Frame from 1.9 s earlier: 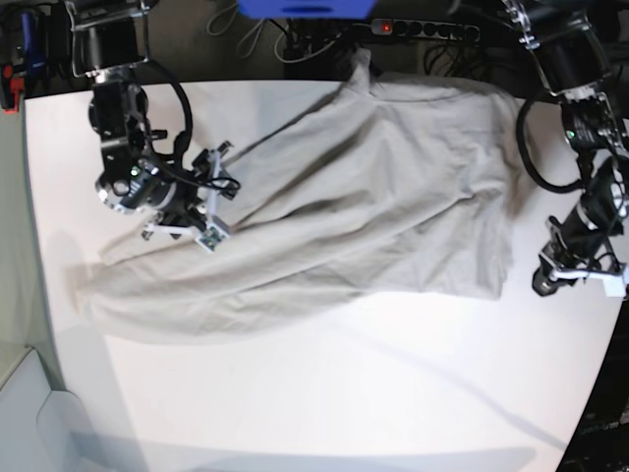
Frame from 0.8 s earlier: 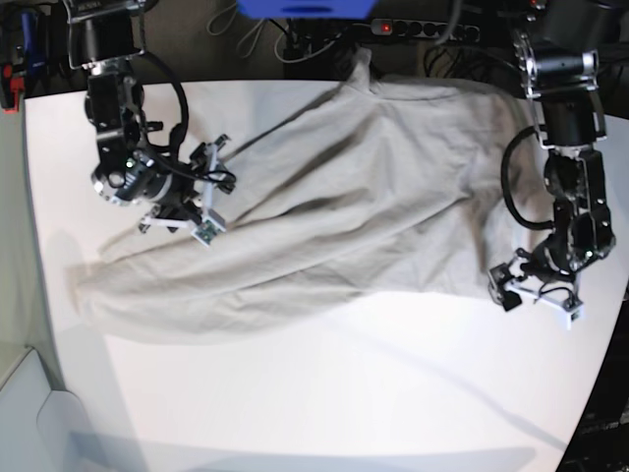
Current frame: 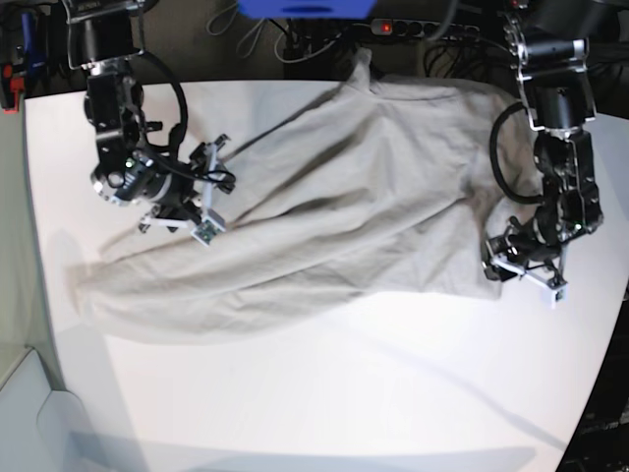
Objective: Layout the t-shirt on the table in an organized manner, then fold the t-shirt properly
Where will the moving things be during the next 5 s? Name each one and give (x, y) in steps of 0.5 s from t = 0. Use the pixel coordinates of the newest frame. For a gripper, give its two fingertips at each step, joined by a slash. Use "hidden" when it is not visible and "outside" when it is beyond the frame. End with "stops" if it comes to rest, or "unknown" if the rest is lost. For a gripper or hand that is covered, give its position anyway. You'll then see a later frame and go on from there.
light grey t-shirt: (331, 213) (331, 213) (331, 213) (331, 213) (328, 213) (326, 215) (327, 218) (318, 216) (307, 212) (302, 212) (297, 212)
robot's left gripper: (511, 267)/(487, 276) (526, 265)/(497, 279) (520, 263)/(495, 276) (505, 265)/(495, 270) (502, 298)/(501, 298) (417, 298)/(416, 297) (509, 364)/(508, 364) (441, 295)/(440, 294) (418, 202)/(417, 202) (432, 166)/(431, 166) (401, 135)/(400, 134)
robot's right gripper: (229, 187)/(209, 207) (229, 187)/(209, 207) (230, 186)/(210, 206) (230, 186)/(210, 206) (230, 185)/(210, 205) (228, 185)/(208, 205) (225, 185)/(206, 204) (223, 184)/(209, 199) (217, 186)/(202, 201) (173, 243)/(155, 258) (243, 210)/(214, 242)

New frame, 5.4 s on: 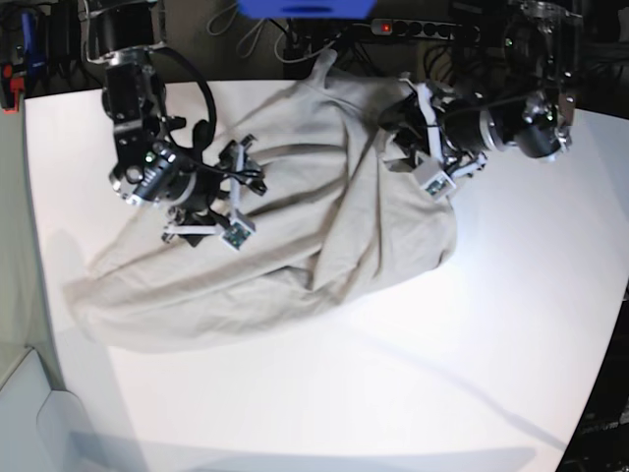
light grey t-shirt: (293, 212) (294, 212) (295, 212) (295, 212) (295, 212) (295, 212) (296, 213) (304, 219) (302, 220) (313, 228) (322, 234)
robot's left gripper: (396, 138)/(383, 123) (498, 213)/(454, 194) (480, 256)/(446, 257) (464, 235)/(437, 246) (452, 236)/(428, 250) (430, 241)/(415, 250) (433, 260)/(433, 260) (469, 336)/(468, 336) (392, 278)/(391, 278) (494, 326)/(493, 326) (512, 342)/(504, 344)
robot's right gripper: (262, 192)/(233, 223) (263, 163)/(235, 192) (270, 162)/(242, 190) (269, 162)/(241, 190) (269, 163)/(241, 191) (267, 163)/(239, 191) (266, 161)/(238, 189) (264, 160)/(236, 188) stops

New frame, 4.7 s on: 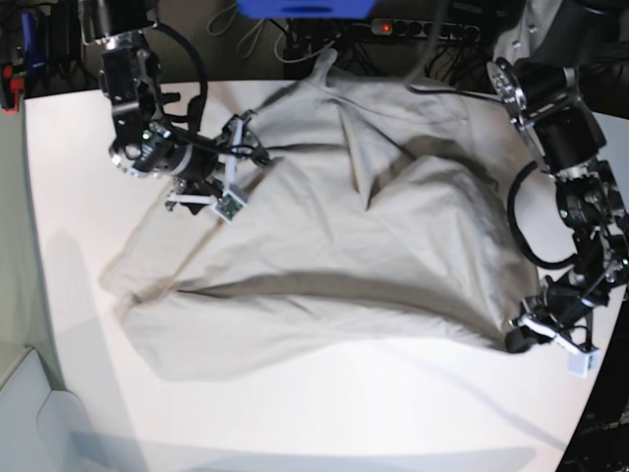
robot's left gripper: (512, 349)/(511, 349) (540, 348)/(509, 360) (548, 290)/(515, 308) (400, 247)/(396, 248) (469, 232)/(467, 233) (452, 275)/(450, 275) (536, 333)/(533, 334) (506, 243)/(503, 243) (521, 272)/(519, 272) (560, 327)/(557, 327) (510, 231)/(507, 232)
robot's right gripper: (264, 159)/(237, 187) (265, 155)/(238, 183) (264, 155)/(236, 183) (249, 176)/(236, 191) (219, 198)/(213, 204) (215, 195)/(209, 201) (199, 197)/(192, 203) stops

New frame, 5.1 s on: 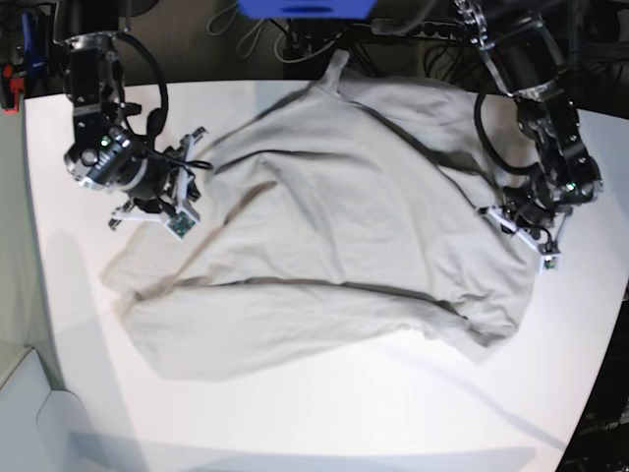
light grey t-shirt: (328, 235) (352, 246) (352, 246) (352, 246) (352, 246) (377, 246) (377, 246) (377, 246) (377, 246) (377, 246) (370, 249)
robot's left gripper: (506, 228)/(503, 229) (515, 306)/(512, 306) (535, 317)/(531, 317) (490, 193)/(486, 193) (498, 186)/(495, 185) (559, 168)/(555, 168) (598, 170)/(595, 170) (574, 185)/(571, 186) (555, 158)/(553, 159) stops
robot's right gripper: (197, 197)/(191, 203) (196, 198)/(190, 203) (185, 201)/(179, 207) (181, 226)/(175, 232) (189, 223)/(183, 229) (197, 243)/(190, 249) (222, 284)/(198, 307) (224, 335)/(200, 354) (192, 353)/(162, 363) (171, 316)/(141, 323) (166, 317)/(165, 318)

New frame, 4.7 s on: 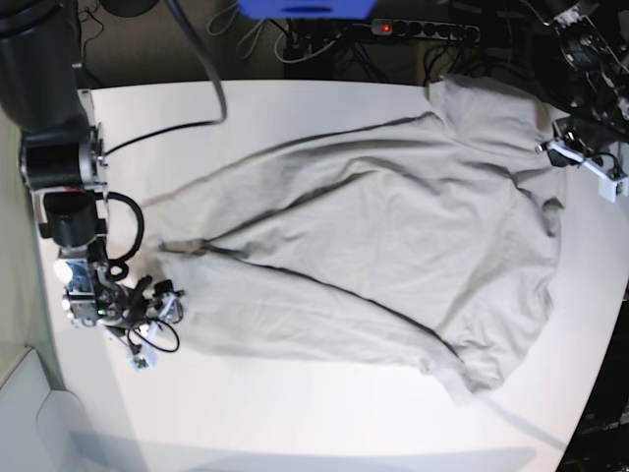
light grey t-shirt: (377, 246) (365, 251) (354, 257) (344, 261) (345, 260) (346, 260) (339, 258) (326, 256) (316, 254) stops
robot's left gripper: (556, 161)/(554, 162) (557, 159)/(554, 160) (551, 151)/(549, 152) (563, 170)/(560, 171) (565, 177)/(562, 178) (566, 190)/(563, 191) (567, 190)/(564, 190) (562, 190)/(559, 191) (550, 198)/(546, 199) (551, 223)/(548, 224) (554, 250)/(524, 266)
robot's right gripper: (180, 315)/(151, 323) (157, 345)/(156, 346) (136, 438)/(134, 438) (220, 441)/(215, 442) (176, 391)/(144, 401) (115, 288)/(85, 286) (123, 266)/(96, 264) (64, 279)/(62, 279) (50, 251)/(42, 250) (116, 258)/(75, 265) (194, 211)/(156, 227)

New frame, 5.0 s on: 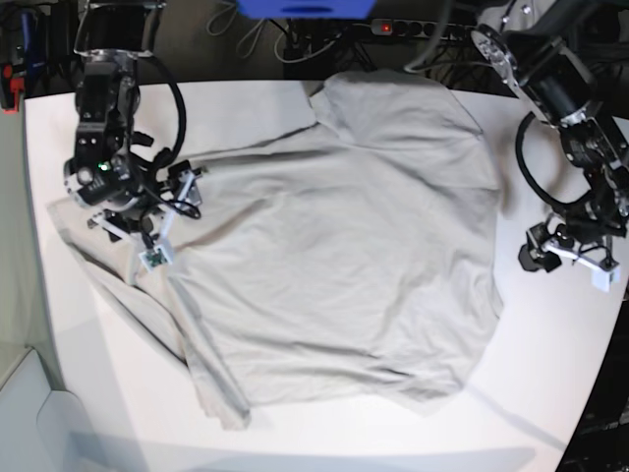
light grey t-shirt: (316, 254) (316, 254) (316, 254) (316, 254) (337, 252) (348, 251) (350, 258) (340, 255) (330, 252) stops
robot's left gripper: (554, 250)/(524, 266) (503, 278)/(470, 294) (504, 273)/(472, 289) (487, 274)/(477, 280) (513, 299)/(511, 300) (530, 307)/(529, 308) (543, 311)/(541, 312) (545, 294)/(539, 296) (578, 259)/(532, 271) (522, 250)/(477, 259) (462, 243)/(425, 245)
robot's right gripper: (194, 211)/(156, 227) (194, 209)/(156, 225) (194, 204)/(157, 219) (195, 199)/(157, 214) (195, 194)/(157, 209) (221, 175)/(185, 195) (203, 197)/(201, 198) (161, 200)/(159, 201) (148, 199)/(145, 200) (158, 208)/(147, 214) (163, 220)/(134, 237)

